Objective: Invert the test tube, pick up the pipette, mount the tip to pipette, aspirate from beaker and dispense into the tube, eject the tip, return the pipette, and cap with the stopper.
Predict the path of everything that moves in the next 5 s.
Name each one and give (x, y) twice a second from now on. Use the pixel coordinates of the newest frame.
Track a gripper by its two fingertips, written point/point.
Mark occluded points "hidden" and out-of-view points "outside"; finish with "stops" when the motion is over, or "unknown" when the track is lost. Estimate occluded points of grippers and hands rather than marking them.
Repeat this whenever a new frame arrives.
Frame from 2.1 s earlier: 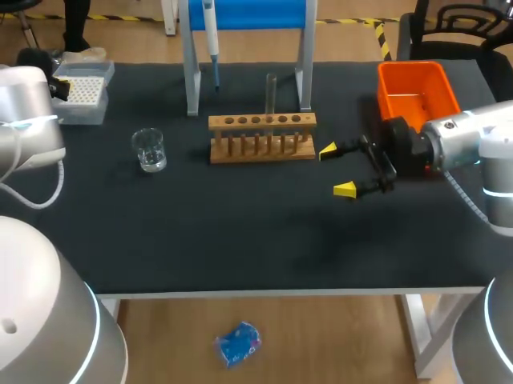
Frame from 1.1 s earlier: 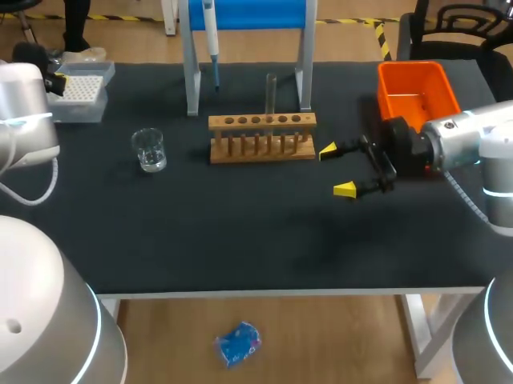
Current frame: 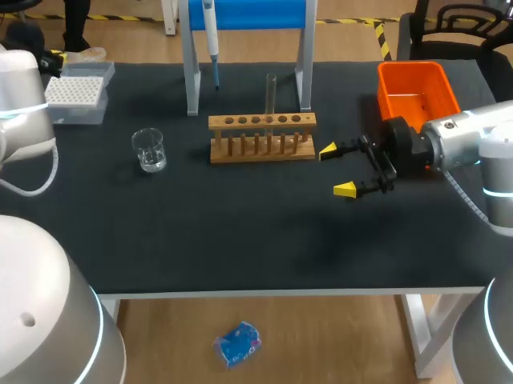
translucent blue pipette tip: hidden (101, 76) (109, 90) (106, 94) (143, 110) (180, 127) (219, 144) (260, 160) (279, 168) (281, 171) (284, 173)
robot's left gripper: (62, 55)/(64, 56) (96, 60)/(98, 62) (108, 73)/(109, 75) (105, 78)/(107, 80) (173, 105)/(174, 107) (204, 123)/(205, 125) (220, 131)/(221, 134) (269, 152)/(270, 154) (282, 154)/(282, 156) (285, 156)/(286, 159) (289, 161)/(290, 163)
robot's right gripper: (331, 190)/(317, 160) (331, 190)/(317, 160) (331, 190)/(317, 160) (331, 190)/(317, 160) (323, 202)/(308, 171) (312, 207)/(300, 174) (311, 207)/(299, 174) (295, 201)/(287, 169) (295, 201)/(287, 169) (290, 198)/(282, 167) (282, 194)/(275, 168)

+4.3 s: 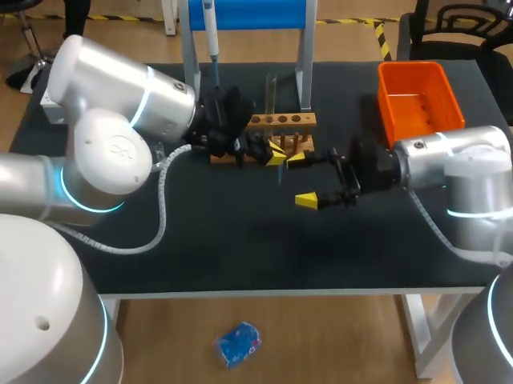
translucent blue pipette tip: (281, 170) (283, 172) (285, 175) (287, 178) (288, 177) (288, 177) (293, 182) (310, 191) (319, 196) (326, 197) (338, 196)
robot's left gripper: (283, 155)/(284, 158) (288, 159)/(289, 161) (291, 163)/(291, 165) (292, 164)/(292, 166) (291, 163)/(292, 165) (291, 164)/(292, 166) (271, 122)/(282, 142) (246, 99)/(265, 125) (245, 99)/(265, 125) (245, 99)/(265, 125) (227, 79)/(252, 101)
robot's right gripper: (292, 199)/(284, 167) (285, 198)/(276, 168) (279, 187)/(275, 173) (277, 187)/(273, 176) (278, 185)/(276, 177) (277, 180)/(276, 178) (280, 187)/(279, 185) (299, 196)/(298, 194) (310, 200)/(309, 197) (313, 199)/(312, 196) (328, 199)/(327, 197)

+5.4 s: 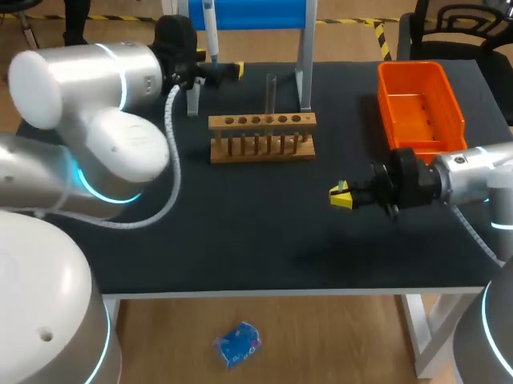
robot's left gripper: (208, 54)/(241, 65) (213, 49)/(249, 56) (202, 43)/(239, 48) (199, 31)/(231, 34) (203, 25)/(221, 27) (201, 22)/(222, 24) (200, 21)/(218, 22) (200, 18)/(217, 19) (201, 17)/(219, 18) (202, 17)/(218, 18) (204, 18)/(214, 18)

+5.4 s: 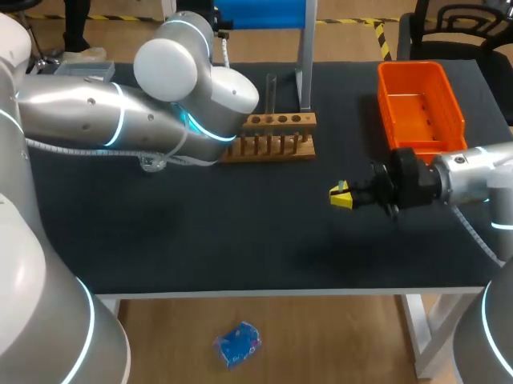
white and blue pipette: hidden hidden (219, 20) (224, 32) (242, 58) (225, 68) (233, 92) (258, 116) (277, 125) (291, 129) (304, 128)
robot's left gripper: (202, 9)/(213, 9) outside outside (221, 7)/(231, 10) (244, 39)/(252, 46) (227, 52)/(233, 59) (244, 81)/(244, 92) (264, 104)/(263, 115) (291, 110)/(292, 122) (296, 116)/(296, 128) (315, 115)/(316, 127)

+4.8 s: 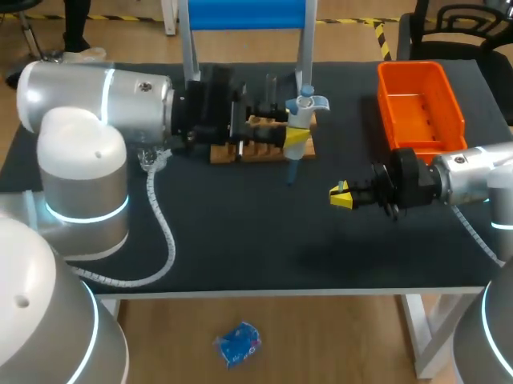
translucent blue pipette tip: (338, 196) (338, 196) (331, 196) (317, 195) (309, 195) (297, 201) stops
robot's right gripper: (328, 199)/(327, 197) (328, 199)/(327, 197) (327, 199)/(326, 197) (299, 198)/(299, 195) (297, 198)/(297, 196) (285, 203)/(285, 201) (280, 198)/(280, 196) stops

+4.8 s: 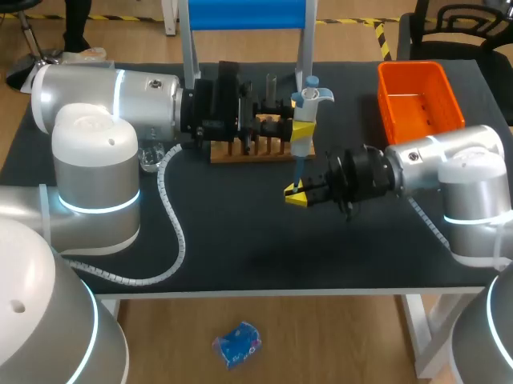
robot's right gripper: (282, 199)/(282, 196) (282, 200)/(281, 197) (281, 199)/(281, 196) (282, 198)/(281, 195) (283, 197)/(283, 194) (283, 196)/(282, 194) (283, 194)/(282, 191) (282, 192)/(281, 190) (281, 190)/(281, 187) (284, 188)/(283, 185) (283, 192)/(283, 186)

